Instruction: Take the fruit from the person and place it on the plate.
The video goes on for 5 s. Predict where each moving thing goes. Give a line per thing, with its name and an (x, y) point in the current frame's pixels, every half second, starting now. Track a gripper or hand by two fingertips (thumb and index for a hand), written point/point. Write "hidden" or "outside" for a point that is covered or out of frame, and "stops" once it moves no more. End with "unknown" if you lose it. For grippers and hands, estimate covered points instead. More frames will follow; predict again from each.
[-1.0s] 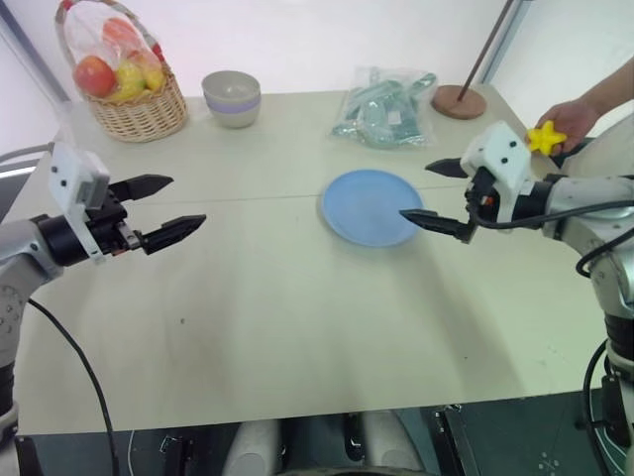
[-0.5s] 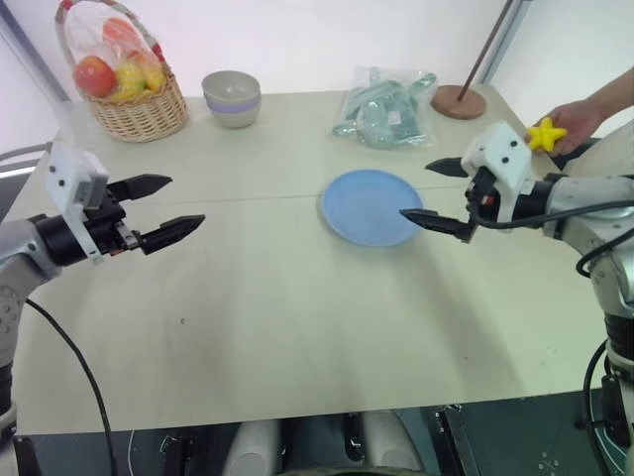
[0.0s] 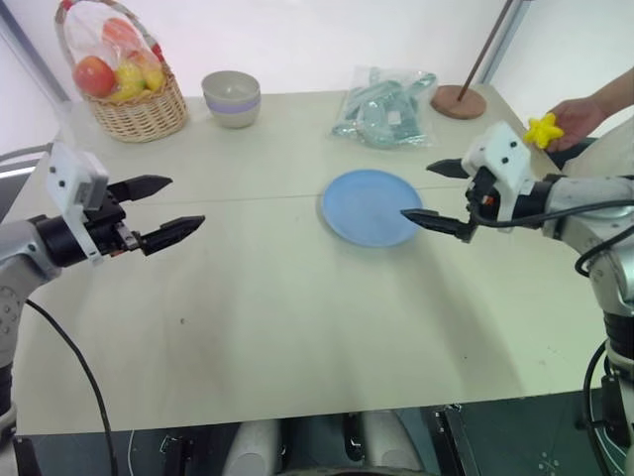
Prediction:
yellow starfruit: (543, 131) (531, 81) (328, 47) (333, 84) (341, 84) (343, 88) (342, 92) (348, 164) (356, 205) (366, 206) (374, 205)
left gripper: (172, 180)/(205, 217) (171, 187)/(204, 224) (165, 160)/(204, 195) (179, 157)/(224, 183) (174, 157)/(217, 186) (171, 157)/(215, 187) (164, 163)/(207, 192) (168, 164)/(209, 198) (179, 171)/(215, 208) (189, 187)/(219, 226) (195, 196)/(221, 237)
right gripper: (400, 211)/(426, 168) (400, 212)/(426, 168) (399, 210)/(425, 168) (386, 187)/(417, 147) (340, 111)/(384, 96) (333, 97)/(373, 85) (334, 95)/(368, 85) (342, 168)/(369, 155) (349, 213)/(374, 196) (353, 218)/(380, 199) (361, 219)/(388, 197)
person's hand: (544, 118)/(535, 138) (529, 64)/(507, 87) (323, 12)/(297, 35) (322, 56)/(311, 71) (330, 57)/(321, 72) (331, 61)/(322, 76) (327, 61)/(315, 75) outside outside outside outside

